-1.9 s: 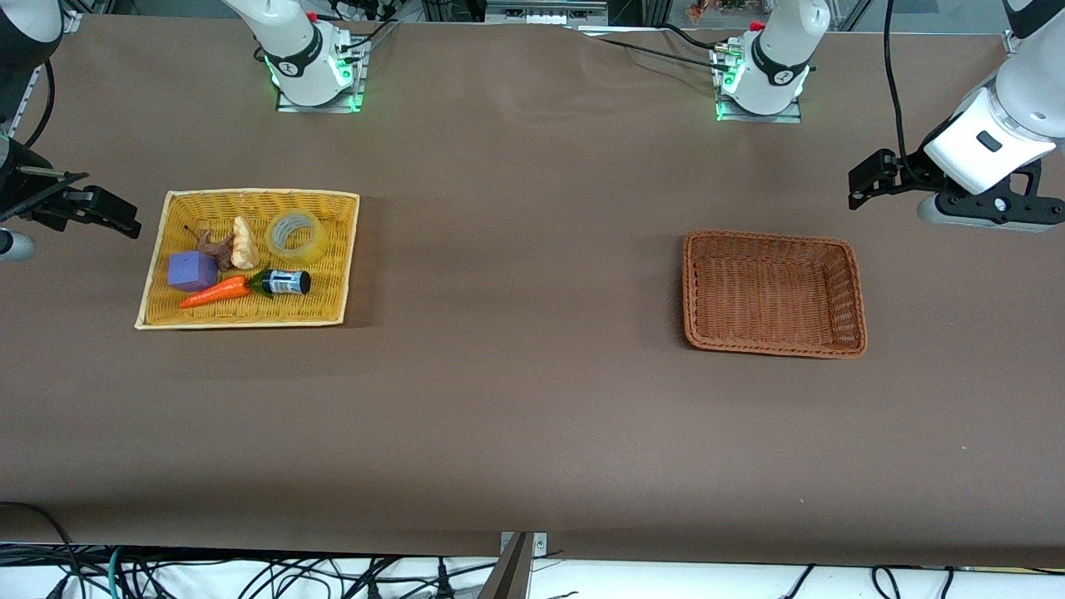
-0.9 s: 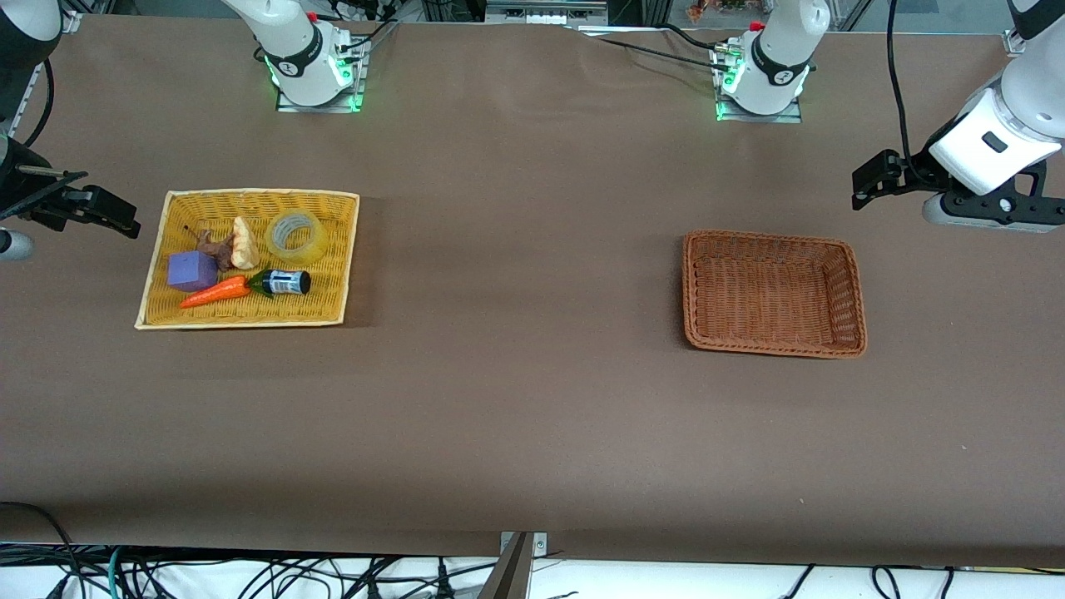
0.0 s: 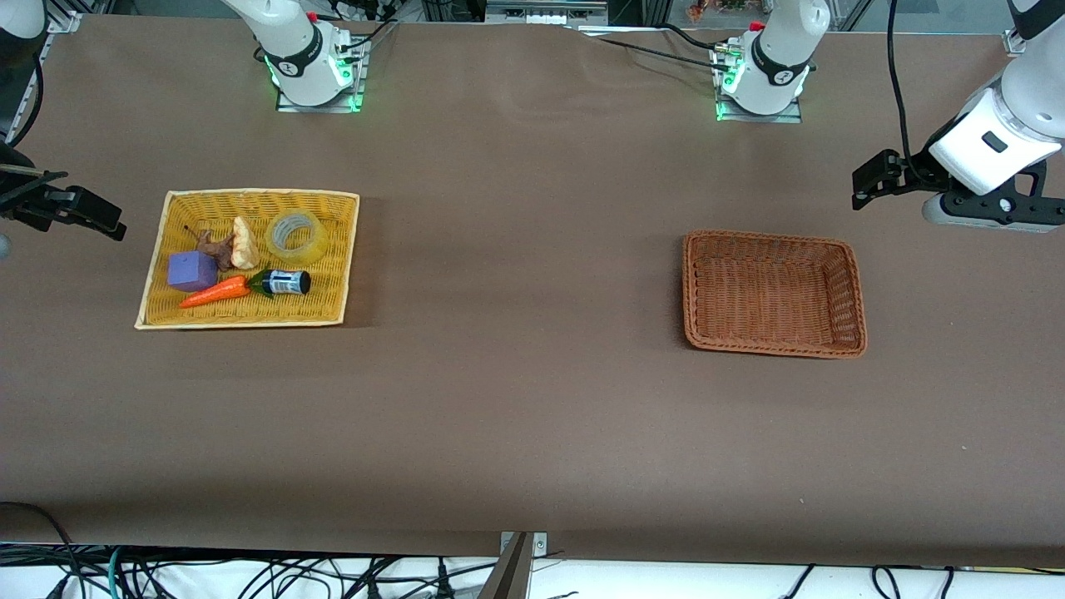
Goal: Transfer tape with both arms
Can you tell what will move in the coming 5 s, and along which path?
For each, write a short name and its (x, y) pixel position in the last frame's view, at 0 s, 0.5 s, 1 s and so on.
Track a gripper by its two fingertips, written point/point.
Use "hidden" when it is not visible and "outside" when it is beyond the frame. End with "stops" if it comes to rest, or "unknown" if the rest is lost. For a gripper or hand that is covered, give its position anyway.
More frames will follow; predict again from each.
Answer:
yellow tape roll: (296, 235) (296, 235) (296, 235) (296, 235) (296, 235) (296, 235) (296, 235) (296, 235) (283, 231) (324, 229) (418, 234)
robot's right gripper: (51, 224)/(119, 233) (85, 241)/(147, 250) (220, 278)/(266, 288) (292, 261)/(333, 270) (287, 247)/(329, 254) (291, 231)/(332, 238) (297, 233)/(337, 240) (310, 237)/(331, 240) (312, 238)/(321, 239) (311, 231)/(322, 233) (445, 232)/(457, 234)

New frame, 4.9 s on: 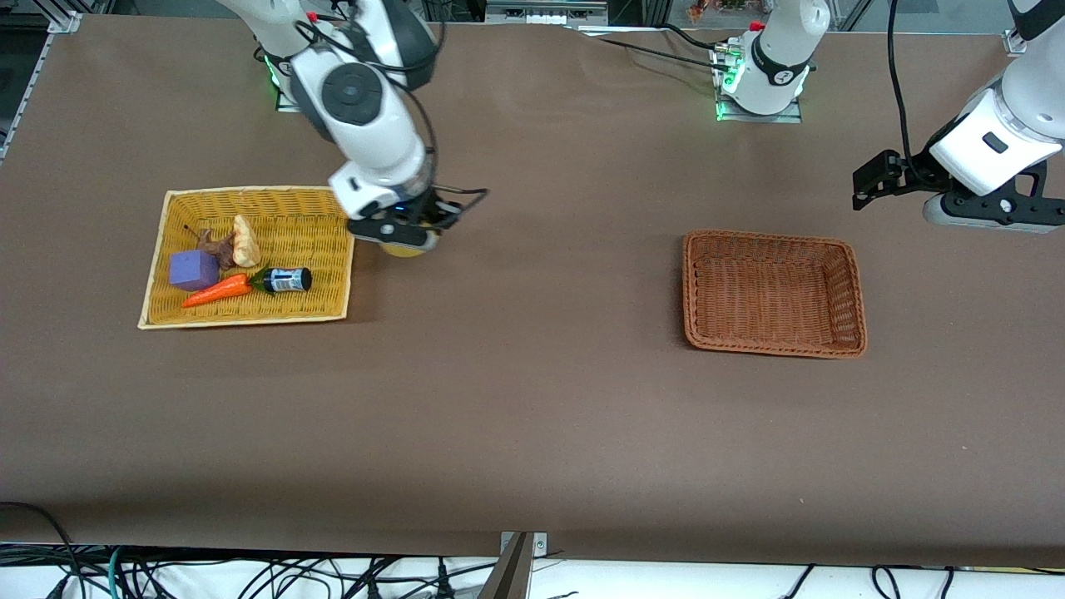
yellow tape roll: (404, 231) (517, 251) (535, 259) stops
robot's left gripper: (857, 203)/(923, 209) (857, 204)/(923, 210) (857, 204)/(923, 210) (857, 204)/(923, 210) (848, 209)/(913, 216) (786, 197)/(847, 210) (689, 193)/(741, 216) (577, 236)/(625, 246) (524, 242)/(566, 252) (534, 251)/(570, 260) (548, 262)/(557, 264)
robot's right gripper: (430, 230)/(441, 232) (530, 251)/(541, 253) (548, 266)/(558, 268) (542, 268)/(567, 272) (531, 266)/(577, 269) (378, 312)/(435, 307) (190, 321)/(255, 325) (65, 263)/(133, 269) (41, 238)/(112, 243) (38, 233)/(111, 231) (28, 231)/(99, 231)

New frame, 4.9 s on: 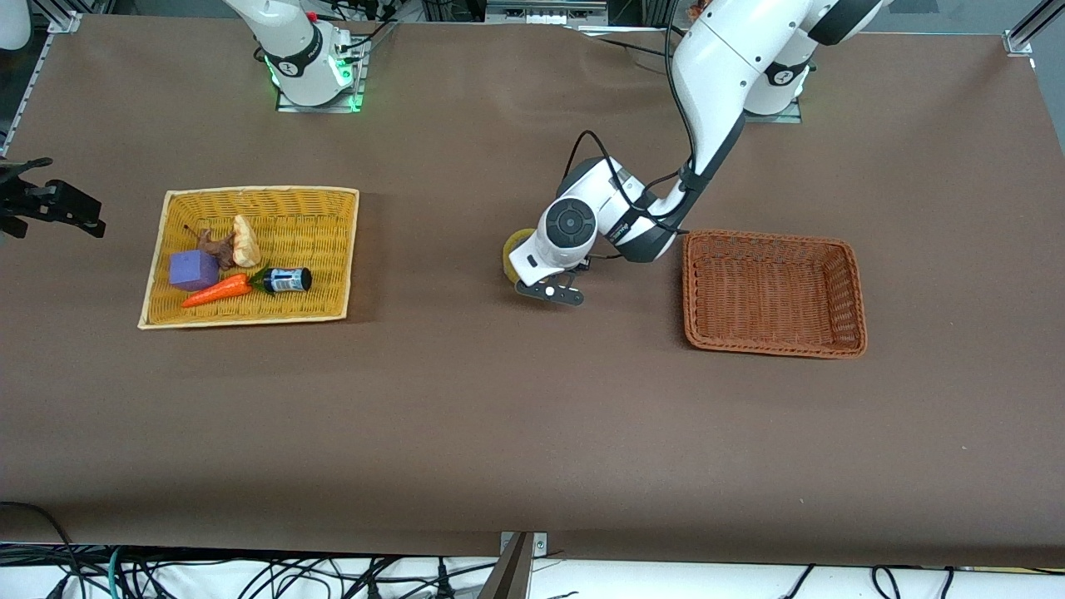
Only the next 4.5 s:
yellow tape roll: (529, 256) (606, 261) (684, 266) (770, 279) (770, 291) stops
robot's left gripper: (547, 261)/(558, 263) (578, 256)/(588, 258) (713, 271)/(725, 273) (792, 283)/(803, 286) (785, 292)/(809, 298) (775, 280)/(828, 297) (829, 230)/(899, 244) (855, 236)/(921, 244) (858, 219)/(922, 225) (860, 219)/(925, 225)

